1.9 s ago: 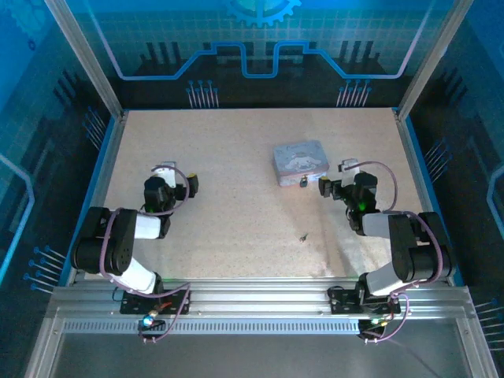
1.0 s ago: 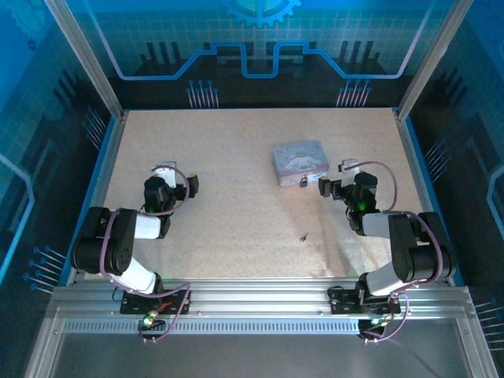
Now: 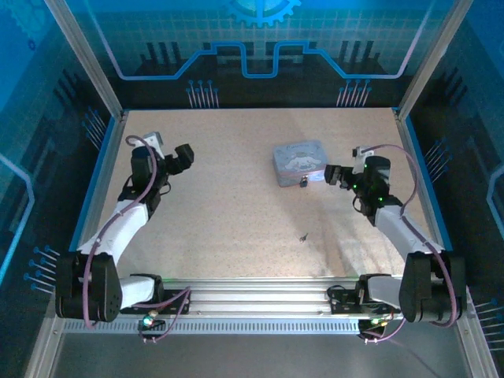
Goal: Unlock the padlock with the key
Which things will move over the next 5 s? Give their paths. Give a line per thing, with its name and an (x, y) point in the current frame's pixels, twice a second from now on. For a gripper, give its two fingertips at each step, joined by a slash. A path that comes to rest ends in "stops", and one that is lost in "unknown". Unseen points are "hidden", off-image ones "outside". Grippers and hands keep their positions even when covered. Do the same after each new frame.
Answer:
light blue cartoon tin box: (301, 163) (301, 163) (301, 163) (301, 163) (290, 171) (277, 180) (269, 186) (263, 190) stops
small blue padlock: (304, 182) (304, 182) (304, 182) (304, 182) (291, 189) (274, 199) (263, 205) (254, 209) stops
robot's left gripper: (163, 157)/(187, 148) (225, 170)/(246, 161) (264, 167)/(282, 159) (276, 168)/(291, 161) (271, 169)/(287, 162) (254, 177)/(270, 169) (237, 183)/(255, 176) (228, 180)/(246, 173) (215, 187)/(234, 181) (208, 198)/(228, 191) (207, 197)/(227, 191)
robot's right gripper: (330, 167)/(356, 169) (320, 158)/(342, 164) (313, 152)/(331, 159) (308, 152)/(323, 159) (303, 159)/(319, 165) (287, 180)/(303, 183) (269, 200)/(285, 200) (277, 205)/(298, 206) (294, 225)/(316, 226) (293, 240)/(310, 240) (295, 239)/(308, 239)

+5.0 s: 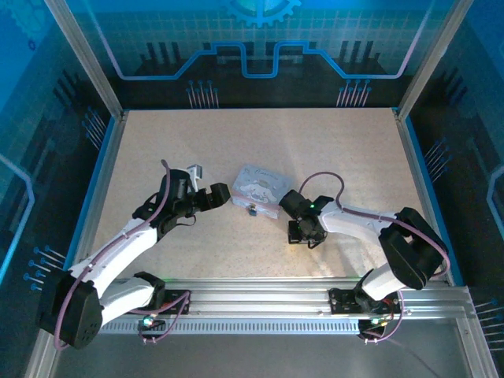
small metal key: hidden hidden hidden hidden hidden hidden (275, 193) (256, 189) (242, 187) stops
robot's left gripper: (207, 197)/(227, 191) (207, 198)/(228, 191) (206, 199)/(227, 193) (206, 199)/(227, 193) (208, 195)/(228, 188) (221, 194)/(236, 181) (242, 186)/(246, 166) (250, 191)/(248, 168) (249, 188)/(246, 170) (246, 183)/(245, 178) (244, 180)/(244, 179)
robot's right gripper: (295, 239)/(308, 239) (300, 241)/(307, 241) (303, 240)/(306, 240) (306, 240)/(307, 240) (311, 232)/(311, 232) (302, 215)/(302, 214) (277, 195)/(277, 195) (254, 188)/(254, 188) (244, 188)/(244, 188) stops

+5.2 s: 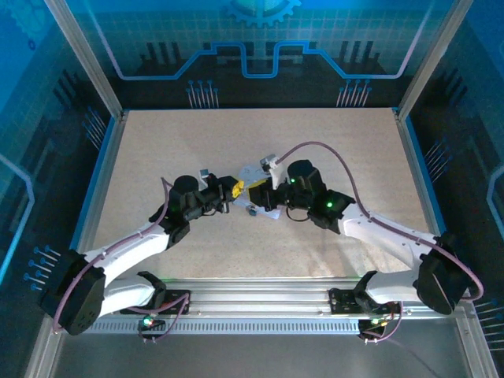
small metal key: (243, 187) (242, 182) (242, 177) (241, 178) (241, 177) (242, 178) (242, 180) (250, 180) (263, 183) (266, 190) (268, 193)
robot's left gripper: (242, 182)/(242, 181) (240, 167)/(240, 167) (243, 164)/(243, 164) (243, 164)/(243, 164) (243, 165)/(243, 164) (242, 164)/(242, 164) (242, 167)/(242, 167) (235, 171)/(240, 168) (227, 194)/(239, 193) (235, 214)/(248, 213) (242, 217)/(256, 217)
robot's right gripper: (247, 190)/(251, 188) (254, 182)/(260, 179) (245, 181)/(249, 180) (242, 181)/(244, 180) (241, 179)/(242, 178) (241, 179)/(242, 179) (243, 181)/(243, 181) (253, 182)/(253, 182) (269, 182)/(269, 182) (270, 191)/(270, 191) (271, 194)/(271, 194)

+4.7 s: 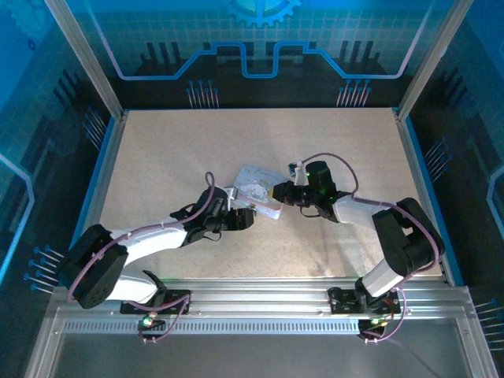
small blue padlock: (252, 210) (252, 210) hidden hidden hidden hidden hidden (265, 203) stops
small metal key: (268, 192) (269, 193) (269, 193) (269, 193) (269, 192) (270, 191) (273, 196) (277, 210) (277, 216) (275, 214) (274, 212)
robot's left gripper: (238, 218)/(252, 217) (242, 216)/(256, 217) (249, 211)/(261, 212) (252, 211)/(262, 212) (255, 212)/(263, 212) (257, 211)/(262, 211) (260, 208)/(265, 207) (264, 208)/(268, 206) stops
robot's right gripper: (270, 193)/(271, 193) (272, 194)/(272, 194) (272, 194)/(272, 194) (272, 194)/(272, 194) (272, 194)/(273, 194) (273, 193)/(273, 193) (278, 186)/(278, 186) (280, 214)/(280, 214) (281, 220)/(282, 220) (278, 216)/(278, 216) (277, 216)/(277, 215)

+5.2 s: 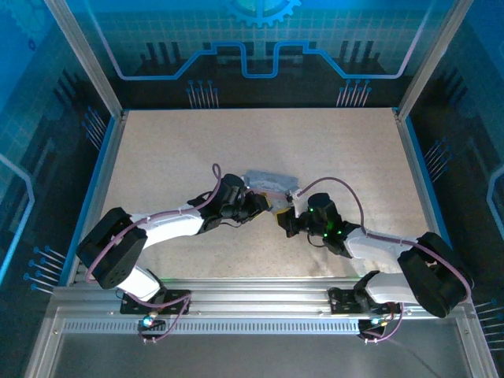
light blue cartoon tin box: (269, 193) (269, 193) (269, 193) (269, 193) (266, 190) (264, 188) (263, 188) stops
robot's right gripper: (276, 214)/(276, 214) (276, 213)/(276, 213) (276, 213)/(277, 213) (277, 212)/(277, 212) (273, 211)/(273, 211) (270, 208)/(270, 208) stops

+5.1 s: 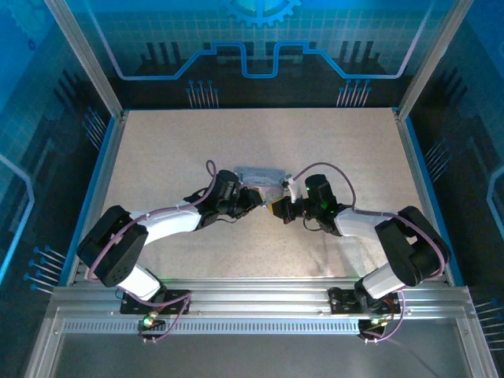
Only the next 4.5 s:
light blue cartoon tin box: (259, 187) (261, 187) (261, 187) (261, 187) (260, 186) (262, 188) (262, 188) (265, 186) (270, 186) (269, 190)
small blue padlock: (261, 200) (263, 200) (263, 200) (262, 199) (261, 198) (263, 201) (263, 200) (266, 202) (270, 210) (267, 214)
small metal key: (265, 205) (267, 204) (267, 204) (266, 203) (265, 202) (266, 203) (266, 202) (268, 204) (272, 212) (271, 217)
robot's left gripper: (259, 204)/(262, 201) (260, 204)/(263, 201) (260, 204)/(263, 202) (258, 201)/(262, 199) (258, 201)/(261, 198) (261, 204)/(264, 201) (260, 203)/(264, 200) (261, 203)/(265, 200) (266, 211)/(272, 206) (259, 216)/(268, 208)
robot's right gripper: (269, 206)/(269, 206) (270, 206)/(270, 206) (269, 206)/(269, 206) (267, 203)/(267, 203) (267, 204)/(268, 203) (269, 204)/(269, 204) (267, 203)/(267, 203) (268, 204)/(268, 204) (272, 213)/(272, 213) (272, 218)/(272, 218)

